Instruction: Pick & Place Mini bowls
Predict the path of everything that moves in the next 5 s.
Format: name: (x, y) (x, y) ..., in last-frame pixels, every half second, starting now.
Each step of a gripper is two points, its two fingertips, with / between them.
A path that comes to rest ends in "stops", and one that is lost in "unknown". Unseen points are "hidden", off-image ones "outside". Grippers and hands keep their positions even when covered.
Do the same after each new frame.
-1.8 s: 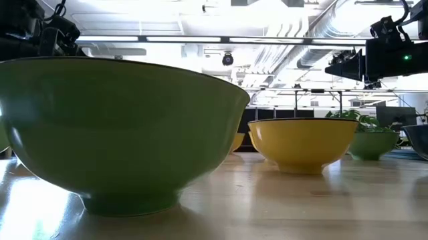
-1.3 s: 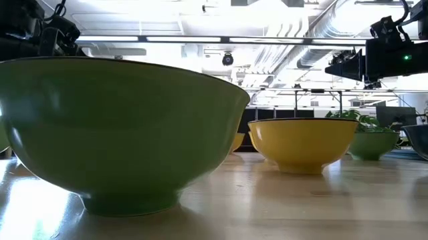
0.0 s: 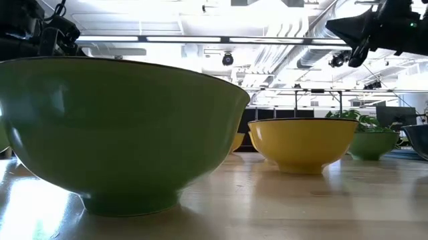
small yellow bowl: hidden hidden hidden hidden hidden hidden hidden hidden hidden (106, 76) (136, 47)
robot's left gripper: (117, 71)/(117, 71) (118, 74)/(118, 74) (116, 53)/(116, 53) (113, 35)/(113, 35) (120, 50)/(120, 50) (90, 85)/(92, 77) (68, 108)/(69, 103) (57, 127)/(59, 130) (52, 140)/(53, 141) (93, 87)/(92, 87) (147, 33)/(147, 33)
robot's right gripper: (324, 26)/(324, 26) (311, 44)/(311, 44) (312, 27)/(312, 27) (312, 22)/(312, 22) (314, 15)/(314, 15) stops

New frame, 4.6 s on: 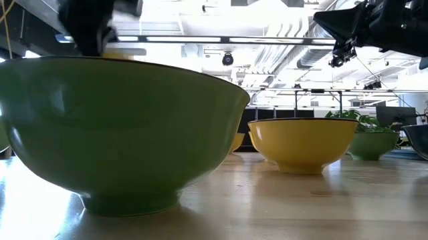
small yellow bowl: (106, 76) (144, 39) (124, 65) hidden hidden hidden hidden hidden hidden hidden hidden
robot's left gripper: (105, 69)/(105, 68) (148, 37)/(148, 37) (128, 61)/(129, 61) (123, 77)/(123, 77) (117, 81)/(117, 81) (116, 81)/(116, 81) (115, 81)/(115, 81) (116, 88)/(117, 88) (111, 87)/(114, 88) (116, 67)/(121, 68) (121, 48)/(123, 47)
robot's right gripper: (314, 15)/(314, 16) (314, 16)/(314, 16) (314, 16)/(314, 16) (314, 16)/(314, 16) (314, 16)/(314, 16) (312, 18)/(312, 18) (312, 18)/(312, 18) (312, 21)/(312, 21) (310, 25)/(310, 25) (309, 30)/(309, 30) (310, 26)/(310, 26)

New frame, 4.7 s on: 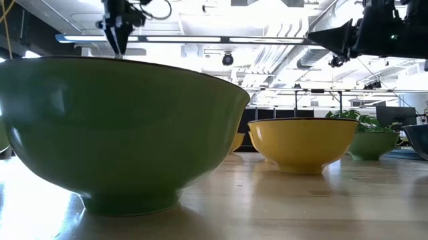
robot's left gripper: (117, 53)/(123, 53) (141, 50)/(141, 50) (182, 50)/(182, 50) (183, 44)/(183, 44) (183, 47)/(183, 47) (184, 48)/(184, 48) (184, 48)/(184, 48) (184, 49)/(184, 49) (183, 49)/(183, 49) (183, 50)/(183, 50) (182, 56)/(182, 55)
robot's right gripper: (307, 36)/(307, 36) (312, 21)/(312, 21) (299, 28)/(299, 28) (311, 67)/(313, 68) (332, 102)/(343, 104) (314, 112)/(327, 113) (309, 137)/(321, 137) (305, 139)/(309, 139) (300, 139)/(306, 140) (297, 143)/(299, 143) (292, 114)/(292, 114)

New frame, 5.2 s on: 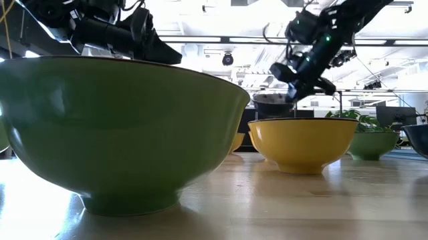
small dark bowl with patterned interior: (273, 107) (240, 65) (233, 63) (233, 62) (232, 60) (227, 60) (222, 62) (218, 64) (209, 60) (179, 47) hidden
robot's left gripper: (182, 59)/(182, 55) (186, 55)/(191, 46) (206, 50)/(212, 42) (212, 54)/(220, 46) (210, 59)/(217, 52) (207, 62)/(208, 61) (205, 61)/(205, 61) (201, 63)/(201, 63) (196, 58)/(196, 58) (167, 38)/(167, 38) (156, 61)/(156, 61)
robot's right gripper: (284, 104)/(284, 104) (251, 68)/(251, 68) (246, 69)/(246, 69) (244, 65)/(244, 65) (242, 58)/(243, 58) (239, 54)/(242, 55) (236, 51)/(239, 52) (232, 46)/(236, 49) (231, 32)/(237, 38) (236, 26)/(240, 30) (235, 26)/(236, 29)

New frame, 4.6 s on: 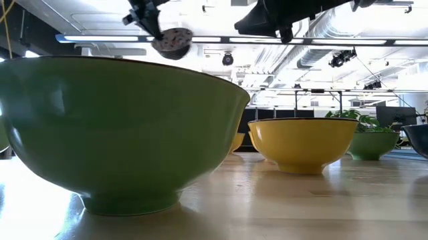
robot's left gripper: (158, 40)/(158, 40) (157, 66)/(157, 66) (152, 79)/(152, 79) (148, 83)/(149, 83) (145, 83)/(149, 81) (144, 72)/(147, 71) (186, 39)/(186, 39) (186, 60)/(186, 60) (167, 73)/(167, 73) (106, 87)/(99, 81) (47, 110)/(33, 103)
robot's right gripper: (235, 26)/(238, 30) (234, 25)/(236, 28) (234, 26)/(236, 29) (234, 26)/(235, 29) (234, 26)/(235, 29) (234, 26)/(235, 29) (237, 38)/(239, 40) (251, 71)/(254, 73) (247, 59)/(248, 62) (253, 63)/(253, 63) (253, 64)/(253, 64)

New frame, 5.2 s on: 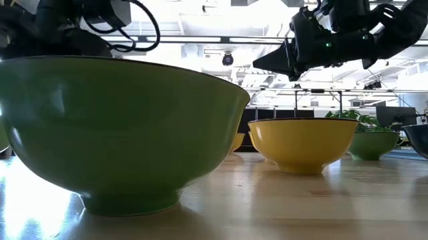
green bowl: (0, 135) (0, 135) (12, 137) hidden hidden hidden hidden hidden hidden hidden hidden
robot's left gripper: (36, 116)/(21, 109) (26, 129)/(13, 124) (41, 118)/(41, 117) (98, 114)/(98, 114) (90, 125)/(90, 125) (106, 114)/(106, 114) (107, 117)/(107, 117) (104, 98)/(102, 97) (88, 106)/(82, 105) (83, 125)/(75, 125) (88, 131)/(82, 133)

